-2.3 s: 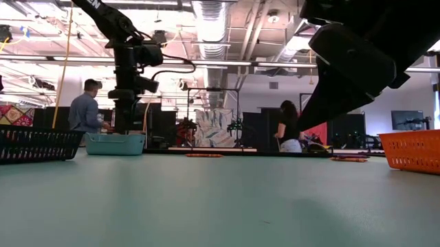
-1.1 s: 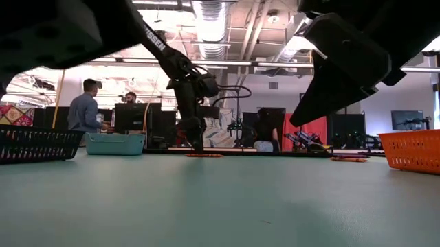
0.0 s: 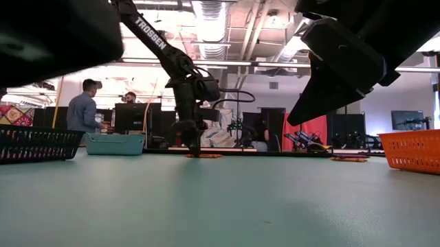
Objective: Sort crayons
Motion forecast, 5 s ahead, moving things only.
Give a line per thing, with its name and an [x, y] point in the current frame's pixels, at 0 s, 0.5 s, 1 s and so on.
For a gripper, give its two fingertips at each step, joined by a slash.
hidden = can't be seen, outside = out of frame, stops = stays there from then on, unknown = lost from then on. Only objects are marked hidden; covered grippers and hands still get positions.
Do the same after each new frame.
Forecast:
orange crayon: [200, 156] [209, 142] [229, 102] [236, 33] hidden hidden hidden hidden hidden hidden hidden
robot's left gripper: [194, 161]/[194, 161] [203, 147]/[203, 147] [225, 111]/[225, 111] [227, 47]/[227, 47] outside outside outside outside outside outside outside
robot's right gripper: [292, 120]/[300, 115] [293, 120]/[301, 115] [304, 103]/[314, 99] [315, 123]/[323, 115] [291, 161]/[298, 155] [231, 13]/[237, 16] outside outside outside outside outside

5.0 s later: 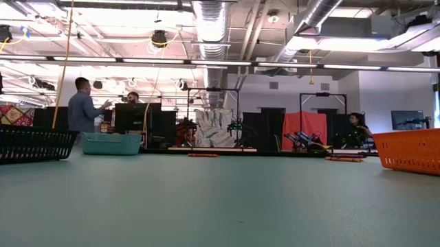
orange crayon: hidden hidden [347, 82] [404, 108] [423, 110] [425, 110] [425, 110] hidden hidden hidden hidden
robot's left gripper: outside [205, 28]/[188, 24] [180, 101]/[158, 103] [176, 98]/[150, 100] [176, 98]/[150, 99] [175, 98]/[150, 100] [174, 100]/[148, 102] [170, 103]/[144, 106] [170, 104]/[144, 106] [160, 112]/[134, 114] [126, 127]/[92, 131]
robot's right gripper: outside [264, 14]/[264, 14] [325, 83]/[325, 83] [399, 112]/[399, 112] [418, 113]/[418, 113] [418, 114]/[418, 114] [418, 114]/[418, 114] [418, 114]/[419, 114] [432, 116]/[433, 116] [428, 117]/[437, 115] [383, 82]/[387, 83]

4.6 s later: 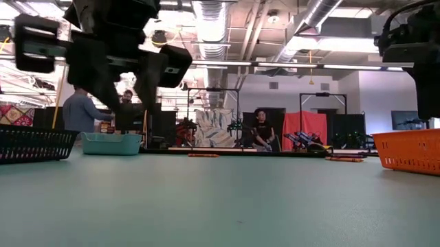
robot's left gripper: [156, 112]/[128, 113] [133, 129]/[101, 136] [173, 82]/[145, 85] [181, 65]/[155, 64] [191, 73]/[173, 69] [191, 75]/[175, 68] [192, 75]/[176, 69] [192, 75]/[176, 69] [190, 75]/[173, 69] [189, 75]/[172, 70] [194, 70]/[178, 65]
robot's right gripper: [427, 117]/[436, 115] [381, 78]/[384, 79] outside outside outside outside outside outside outside outside outside

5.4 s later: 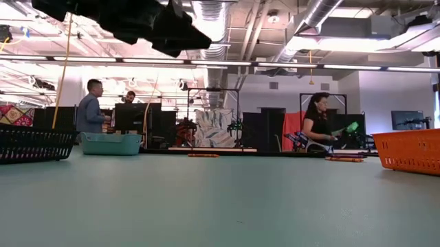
dark purple crayon: hidden [426, 57] [364, 9] hidden hidden hidden hidden hidden [155, 34] [83, 78] hidden
robot's left gripper: [208, 42]/[194, 35] [215, 28]/[202, 19] outside outside outside outside outside outside outside [104, 71]/[103, 71] [51, 116]/[51, 116]
robot's right gripper: outside outside outside outside outside outside outside outside outside [269, 40]/[270, 36] [294, 42]/[293, 38]

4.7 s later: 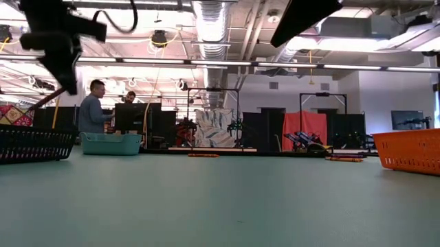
robot's left gripper: [78, 92]/[78, 92] [44, 125]/[44, 126] [53, 126]/[51, 128] [79, 111]/[78, 110] [126, 91]/[122, 84] [150, 119]/[141, 112] [159, 148]/[147, 140] [167, 140]/[154, 132] [182, 102]/[160, 91] [201, 8]/[183, 7] outside
robot's right gripper: [274, 43]/[274, 39] [330, 45]/[326, 42] outside outside outside outside outside outside outside outside outside

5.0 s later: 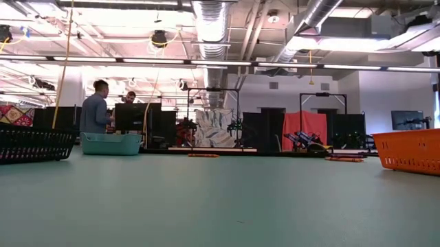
dark purple crayon: hidden hidden hidden hidden hidden [96, 58] [55, 89] [16, 120] hidden hidden hidden
robot's left gripper: outside outside outside outside outside outside [81, 80]/[81, 80] [43, 129]/[43, 129] [68, 113]/[66, 114] [133, 99]/[134, 100] [163, 124]/[164, 126]
robot's right gripper: outside outside outside outside outside outside [267, 61]/[260, 56] [273, 68]/[266, 62] [274, 68]/[267, 61] [266, 77]/[263, 71] [270, 110]/[268, 98]

